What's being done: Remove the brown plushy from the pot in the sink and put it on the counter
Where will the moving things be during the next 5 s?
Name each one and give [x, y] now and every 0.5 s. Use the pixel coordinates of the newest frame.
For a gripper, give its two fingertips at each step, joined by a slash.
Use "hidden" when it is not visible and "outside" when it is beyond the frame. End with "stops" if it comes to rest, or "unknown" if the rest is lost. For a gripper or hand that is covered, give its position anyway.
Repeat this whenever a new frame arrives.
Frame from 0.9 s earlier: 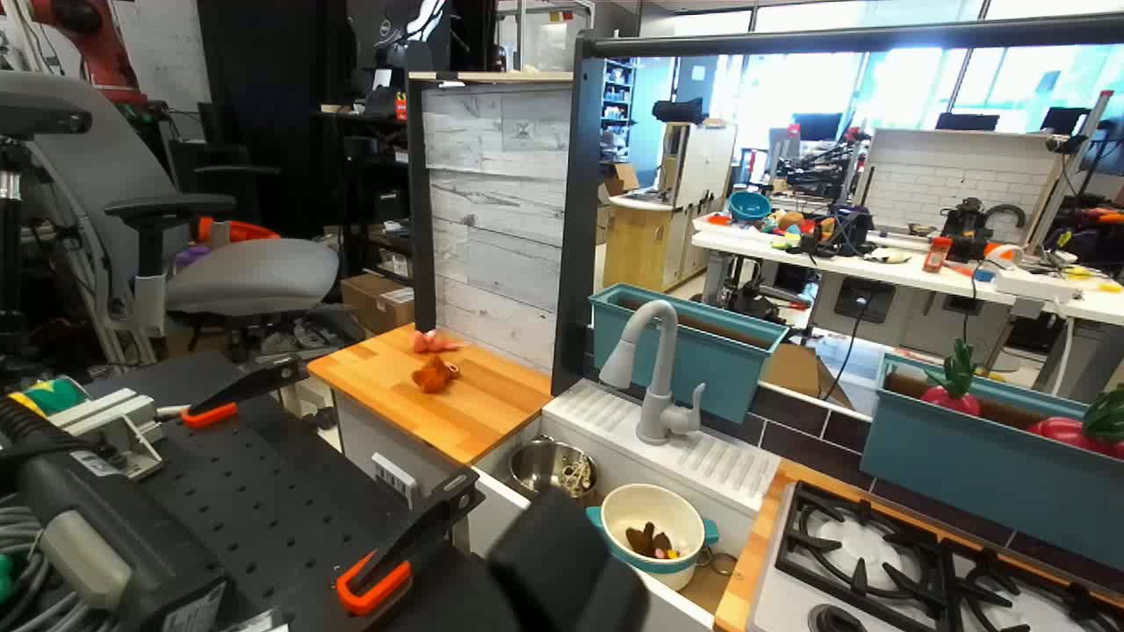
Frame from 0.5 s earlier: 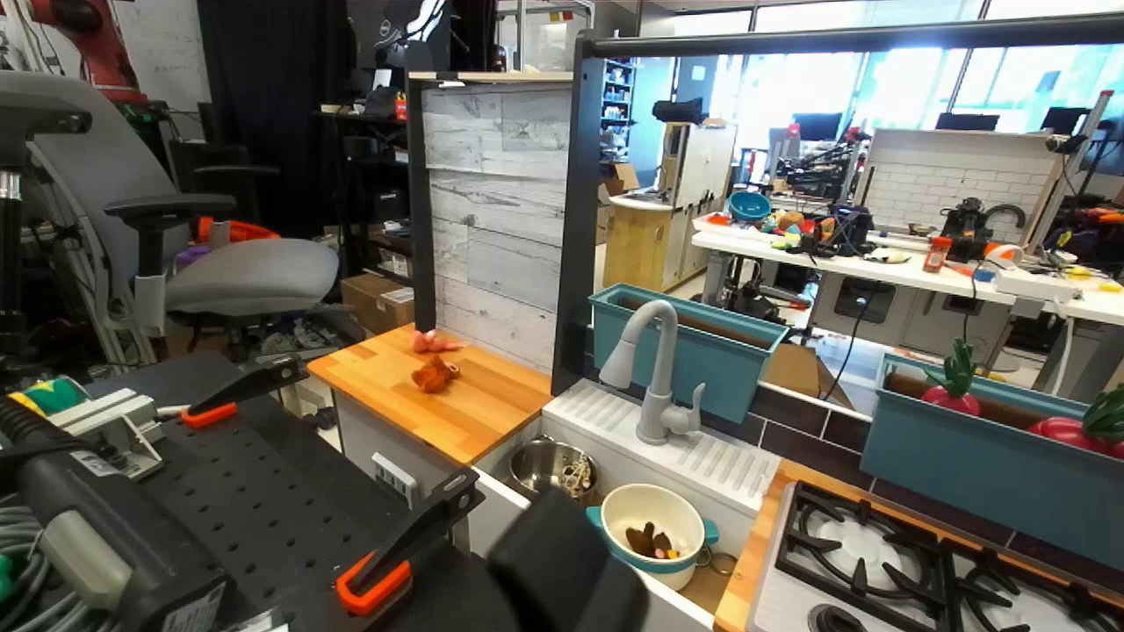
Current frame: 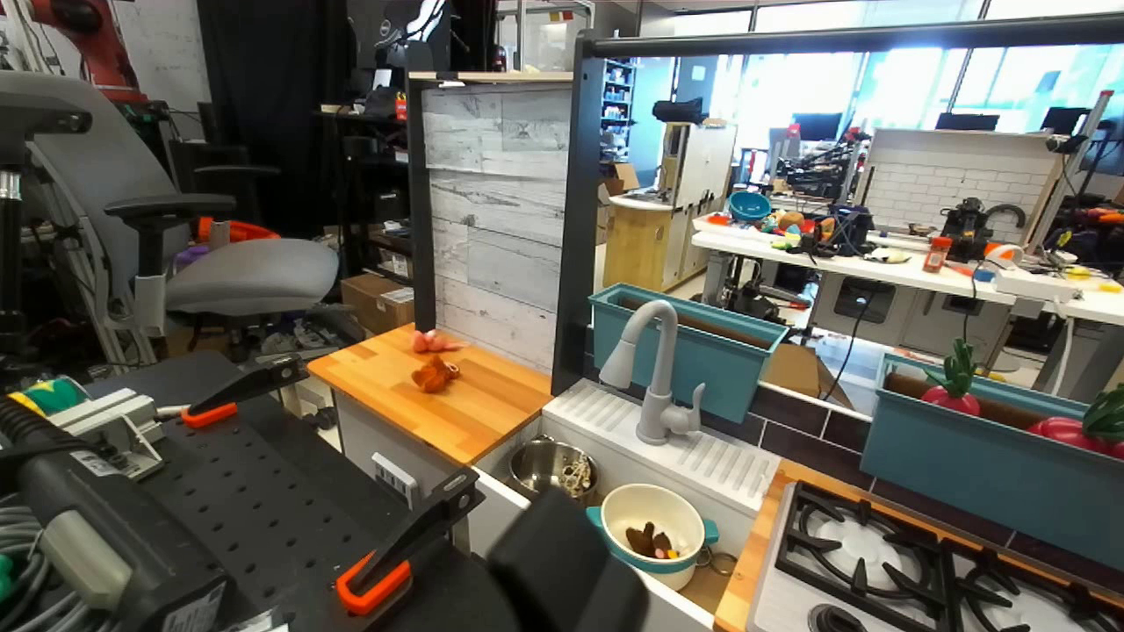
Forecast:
gripper: outside outside outside/[390, 1] [516, 127]/[442, 135] [560, 215]/[486, 214] [573, 295]/[502, 287] [554, 373]/[490, 353] [572, 444]/[514, 414] [579, 480]/[524, 448] [608, 493]/[555, 454] [652, 504]/[596, 461]

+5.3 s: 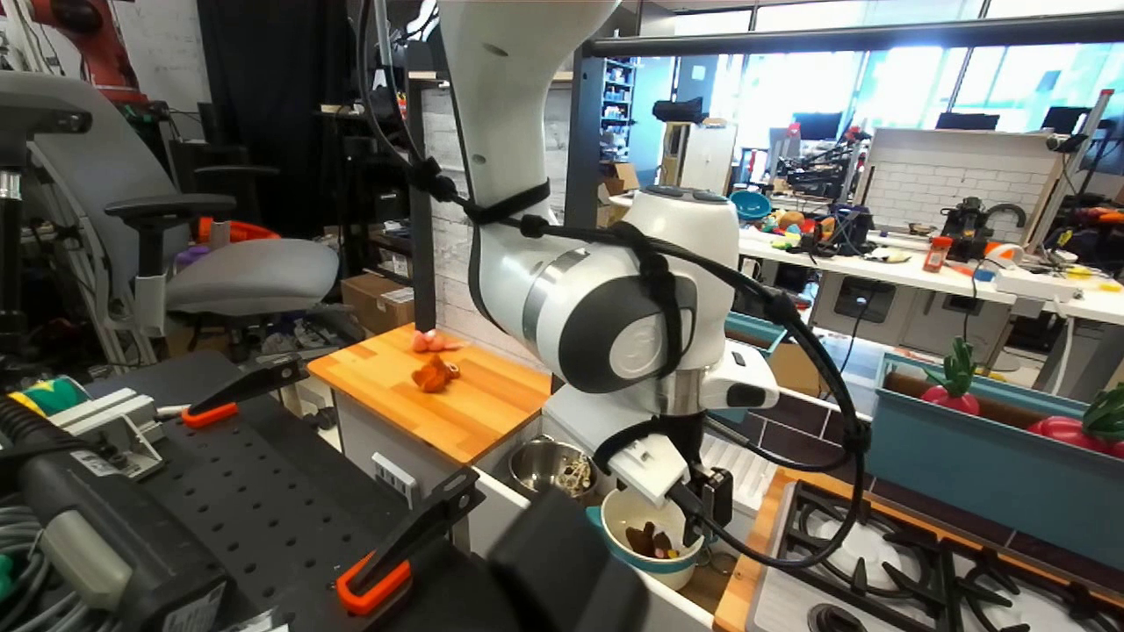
brown plush toy: [650, 542] [650, 542] [650, 542] [651, 543] [655, 544] [657, 528] [648, 507] [612, 477] [525, 414] [459, 391] [455, 401]
gripper: [688, 539]/[626, 490] [688, 550]/[626, 504] [678, 552]/[616, 512] [685, 560]/[622, 524] [676, 559]/[645, 544] [664, 537]/[658, 534] [657, 508]/[651, 507] [624, 487]/[617, 485] [535, 418]/[529, 417] [462, 392]/[456, 391] [458, 413]/[453, 412]

